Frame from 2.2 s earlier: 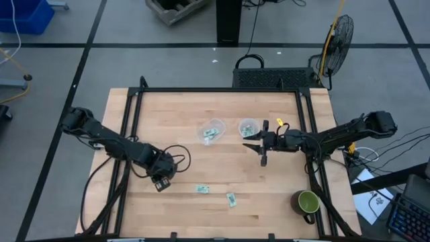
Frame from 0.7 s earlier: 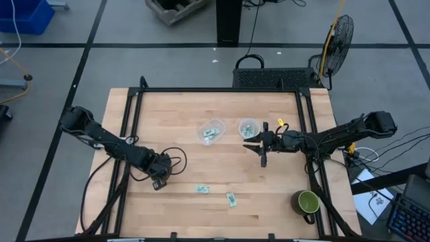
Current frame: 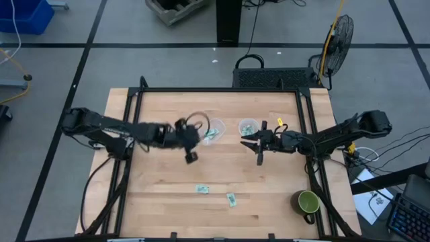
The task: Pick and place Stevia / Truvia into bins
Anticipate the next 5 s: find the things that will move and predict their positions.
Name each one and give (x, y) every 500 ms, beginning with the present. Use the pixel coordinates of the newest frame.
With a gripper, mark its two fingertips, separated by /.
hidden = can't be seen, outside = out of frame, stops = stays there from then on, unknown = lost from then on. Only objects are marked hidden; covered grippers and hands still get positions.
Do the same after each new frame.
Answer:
green sweetener packet: (231, 200) (231, 200) (231, 200) (231, 200) (231, 200) (231, 200) (231, 201) (231, 202) (232, 202) (228, 196) (226, 143)
robot's left gripper: (200, 140)/(200, 141) (209, 126)/(210, 128) (210, 129)/(210, 132) (212, 156)/(212, 159) (215, 160)/(215, 163) stops
robot's right gripper: (241, 141)/(242, 137) (237, 143)/(238, 139) (236, 144)/(237, 140) (239, 176)/(238, 172) (233, 198)/(232, 194) (231, 196)/(230, 192) (230, 197)/(229, 194) (231, 198)/(230, 194) (232, 200)/(231, 197) (229, 192)/(229, 191) (229, 142)/(229, 142)

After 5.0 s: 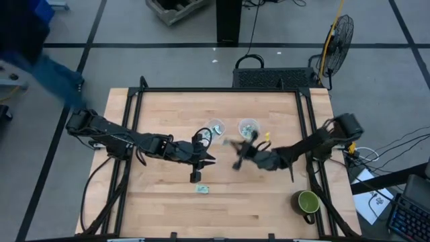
green sweetener packet: (226, 143) hidden (247, 130) stops
robot's left gripper: (215, 159)/(215, 162) (215, 159)/(215, 163) (215, 159)/(215, 163) (208, 168)/(207, 171) (204, 190)/(204, 192) (201, 188)/(201, 191) (202, 182)/(201, 191) (204, 185)/(203, 194) (207, 181)/(207, 183) (216, 130)/(216, 131) (215, 126)/(216, 128)
robot's right gripper: (229, 142)/(229, 142) (251, 120)/(251, 120) (247, 126)/(248, 125) (242, 124)/(245, 119) (239, 153)/(239, 148) (241, 164)/(240, 159) (241, 165)/(240, 160) (241, 165)/(240, 160) (241, 165)/(240, 160) (241, 165)/(240, 160) (246, 165)/(245, 160)

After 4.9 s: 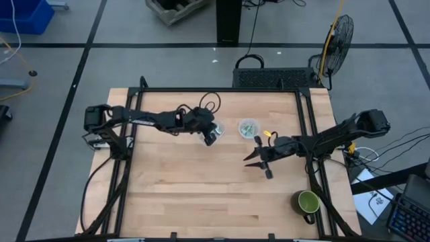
robot's left gripper: (216, 125)/(216, 127) (216, 125)/(218, 128) (197, 103)/(198, 106) (148, 108)/(150, 112) (155, 115)/(156, 119) (150, 115)/(151, 118) (161, 120)/(162, 123) (167, 131)/(167, 134) stops
robot's right gripper: (245, 165)/(243, 161) (250, 163)/(249, 158) (258, 156)/(256, 151) (271, 145)/(269, 140) (276, 142)/(275, 138) stops

